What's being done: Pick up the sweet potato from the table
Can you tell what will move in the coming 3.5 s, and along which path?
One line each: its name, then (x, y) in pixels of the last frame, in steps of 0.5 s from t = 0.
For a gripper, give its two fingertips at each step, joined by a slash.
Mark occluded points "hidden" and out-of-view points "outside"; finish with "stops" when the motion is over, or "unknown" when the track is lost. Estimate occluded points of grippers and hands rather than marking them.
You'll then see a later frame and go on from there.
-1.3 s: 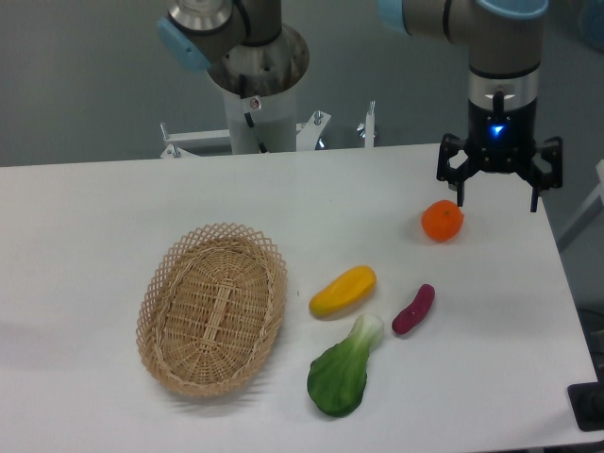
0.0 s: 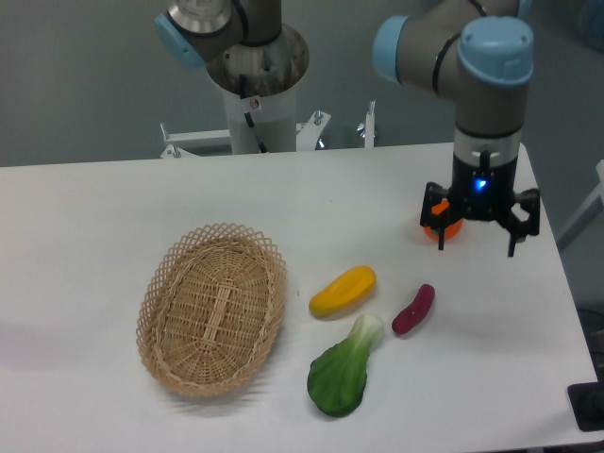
purple sweet potato: (413, 310) (413, 310) (413, 310) (413, 310) (411, 310) (421, 312) (462, 296) (491, 281)
gripper: (510, 248)/(446, 244) (471, 308)/(419, 285) (445, 319)/(401, 292) (435, 320)/(393, 293) (423, 321)/(401, 307) (422, 320)/(414, 315) (469, 316)/(459, 310) (527, 264)/(516, 258)

